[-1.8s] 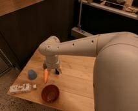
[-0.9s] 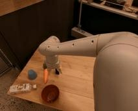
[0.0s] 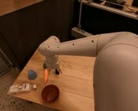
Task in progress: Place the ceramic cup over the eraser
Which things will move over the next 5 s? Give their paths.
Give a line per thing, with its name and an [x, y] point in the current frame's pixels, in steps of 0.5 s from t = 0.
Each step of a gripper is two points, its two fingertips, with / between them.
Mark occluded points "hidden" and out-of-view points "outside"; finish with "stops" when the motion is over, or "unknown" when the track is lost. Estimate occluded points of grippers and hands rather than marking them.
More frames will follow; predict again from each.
robot's right gripper: [48, 73]/[61, 72] [48, 73]/[61, 72] [48, 73]/[61, 72] [46, 73]/[60, 71] [39, 77]/[52, 73] [31, 78]/[44, 73] [23, 77]/[36, 70] [21, 74]/[33, 68] [22, 73]/[34, 67] [24, 73]/[36, 68] [26, 74]/[37, 69]

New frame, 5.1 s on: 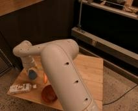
blue ceramic cup: [32, 75] [32, 75] [32, 75] [32, 75] [32, 75] [32, 75] [32, 75] [32, 75] [31, 74] [29, 73] [29, 70]
robot's right gripper: [26, 75]/[38, 70] [24, 77]/[35, 71] [24, 77]/[35, 71] [24, 77]/[35, 71] [24, 76]/[35, 70] [25, 77]/[36, 70] [25, 77]/[35, 71] [29, 75]/[32, 74] [30, 74]/[31, 73] [29, 71]/[29, 71] [28, 68]/[29, 67]

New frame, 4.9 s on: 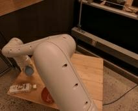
blue ceramic cup: [29, 71] [29, 67] [32, 63] [37, 60] [42, 57] [47, 57] [50, 59] [52, 60] [55, 61] [56, 61] [57, 62]
robot's right gripper: [28, 68]/[29, 68] [29, 65]/[30, 65] [33, 61]/[34, 61] [38, 58]/[39, 58] [43, 55]/[44, 55] [47, 55]/[48, 55] [51, 56]/[52, 56] [53, 57]/[54, 57] [55, 59]/[56, 58] [57, 59]/[58, 59] [57, 60]/[58, 60]

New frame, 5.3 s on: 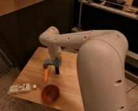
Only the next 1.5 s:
robot's right gripper: [58, 60]/[58, 60] [57, 61]/[58, 61] [57, 62]/[59, 61] [52, 63]/[63, 60]

